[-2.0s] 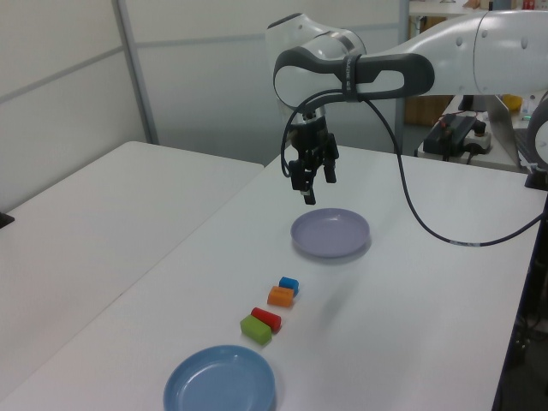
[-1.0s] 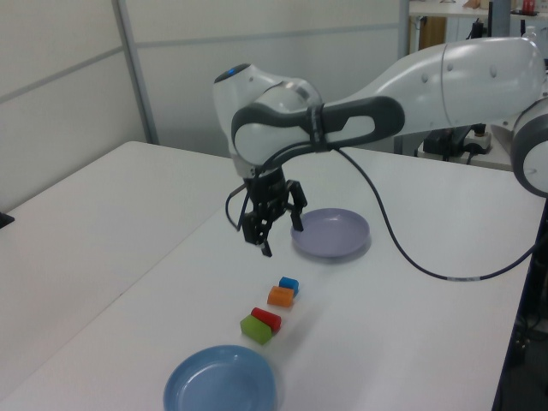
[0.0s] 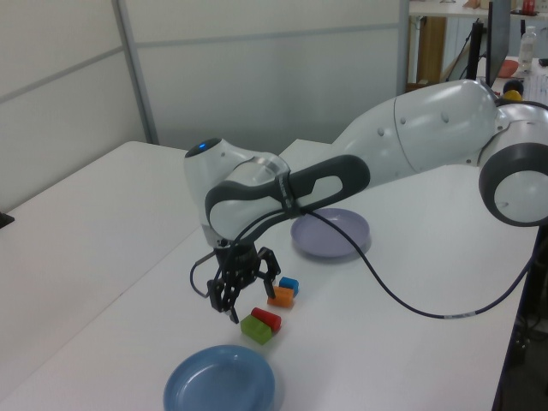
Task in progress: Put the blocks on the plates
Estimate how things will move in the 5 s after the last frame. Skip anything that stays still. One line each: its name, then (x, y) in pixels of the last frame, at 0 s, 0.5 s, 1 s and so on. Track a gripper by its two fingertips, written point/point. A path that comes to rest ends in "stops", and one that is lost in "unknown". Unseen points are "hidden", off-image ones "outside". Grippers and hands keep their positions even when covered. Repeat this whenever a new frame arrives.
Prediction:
green block: (256, 330) (256, 330) (256, 330) (257, 330) (256, 329) (247, 329) (230, 342) (225, 370) (225, 381) stops
red cylinder block: (266, 319) (266, 319) (266, 319) (267, 318) (269, 316) (269, 317) (263, 322) (255, 330) (253, 334) (259, 326) (264, 321)
gripper: (271, 298)/(237, 321) (266, 312)/(233, 335) (263, 321)/(239, 338) (262, 323)/(240, 338) (263, 329)/(250, 339) (251, 312)/(239, 321) (231, 343)/(219, 354) (228, 368)/(217, 381) (233, 358)/(205, 389) (248, 299)/(219, 327) (274, 268)/(258, 294)

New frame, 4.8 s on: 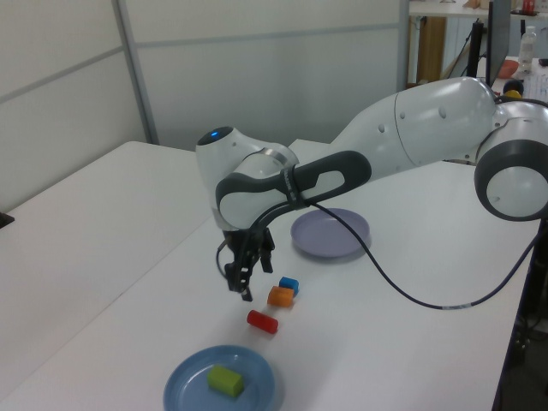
orange block: (281, 297) (281, 297) (281, 297) (282, 296) (284, 293) (285, 291) (285, 291) (277, 291) (255, 305) (238, 343) (235, 366)
blue block: (289, 286) (289, 286) (289, 287) (296, 283) (303, 278) stops
gripper: (268, 274)/(248, 300) (280, 271)/(265, 298) (289, 282)/(276, 306) (287, 289)/(282, 300) (289, 283)/(279, 300) (290, 276)/(276, 301) (291, 283)/(282, 300) (289, 287)/(284, 297) (258, 295)/(254, 305) (242, 333)/(240, 345) (242, 329)/(237, 357)

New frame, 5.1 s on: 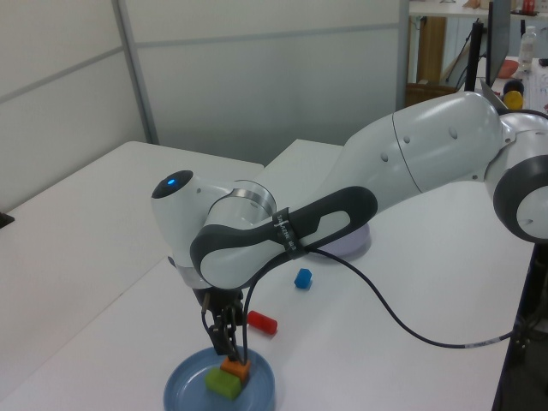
red cylinder block: (262, 323) (261, 324) (260, 325) (260, 325) (261, 322) (266, 288) (303, 243) (328, 238) (333, 239) (338, 237) (348, 232)
gripper: (241, 327)/(236, 358) (264, 296)/(240, 325) (273, 296)/(247, 322) (275, 306)/(250, 333) (274, 316)/(259, 333) (265, 294)/(256, 304) (316, 231)/(305, 237) (335, 237)/(325, 243) (342, 227)/(318, 240) (313, 247)/(291, 267) (309, 258)/(297, 283)

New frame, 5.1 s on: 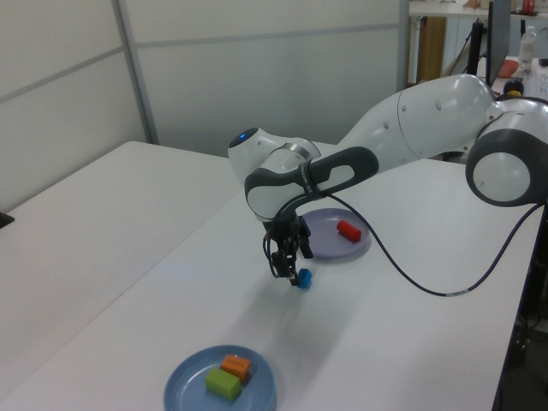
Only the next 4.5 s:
blue block: (303, 278) (304, 278) (305, 276) (326, 245) (341, 236) stops
gripper: (310, 259)/(298, 284) (311, 266)/(303, 290) (310, 276)/(306, 287) (321, 238)/(314, 247) (347, 237)/(339, 245) (348, 223)/(329, 240) (327, 194)/(308, 212) (301, 189)/(284, 211) (302, 192)/(285, 214) unknown

